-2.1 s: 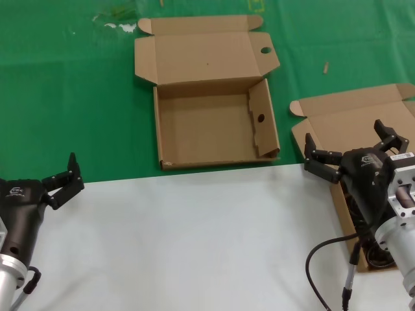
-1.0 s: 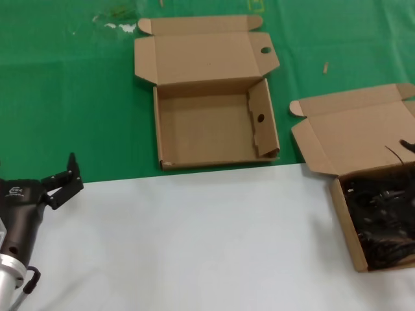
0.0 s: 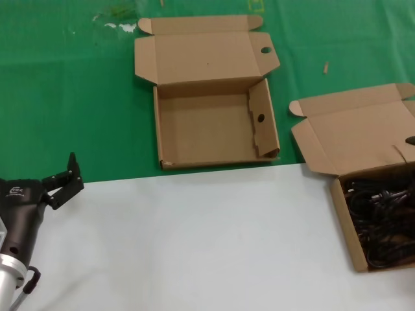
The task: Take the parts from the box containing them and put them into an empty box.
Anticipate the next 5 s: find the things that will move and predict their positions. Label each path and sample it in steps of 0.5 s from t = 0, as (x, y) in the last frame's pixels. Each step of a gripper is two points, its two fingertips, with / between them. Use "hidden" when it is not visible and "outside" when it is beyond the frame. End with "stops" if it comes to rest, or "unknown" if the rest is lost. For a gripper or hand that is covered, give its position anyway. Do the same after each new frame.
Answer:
bundled black power cable: (398, 201) (398, 201) (398, 198) (398, 184) (381, 165) (301, 140) (256, 127) (235, 122) (214, 117) (218, 117) (222, 118)
right gripper: (405, 198)/(407, 140) (403, 205)/(404, 149) (398, 203)/(399, 160) (397, 186)/(398, 160) (381, 165)/(383, 152) (302, 139)/(304, 126) (259, 125)/(259, 112) (239, 119)/(237, 106) (219, 113)/(215, 99) (222, 121)/(216, 93) (226, 128)/(218, 87)

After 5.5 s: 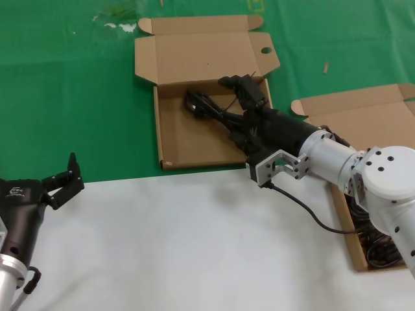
right gripper: (230, 135)/(219, 81) (230, 135)/(219, 81) (230, 135)/(220, 81) (230, 136)/(222, 81) (230, 137)/(224, 81) (232, 138)/(230, 80) (238, 140)/(258, 80) (252, 141)/(291, 86) (271, 141)/(327, 98) (295, 135)/(364, 113) (306, 135)/(376, 120)

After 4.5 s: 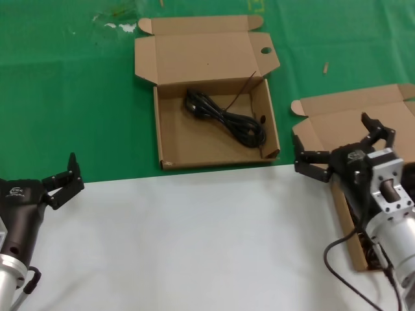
right gripper: (295, 135)/(364, 113) (306, 135)/(376, 120) stops

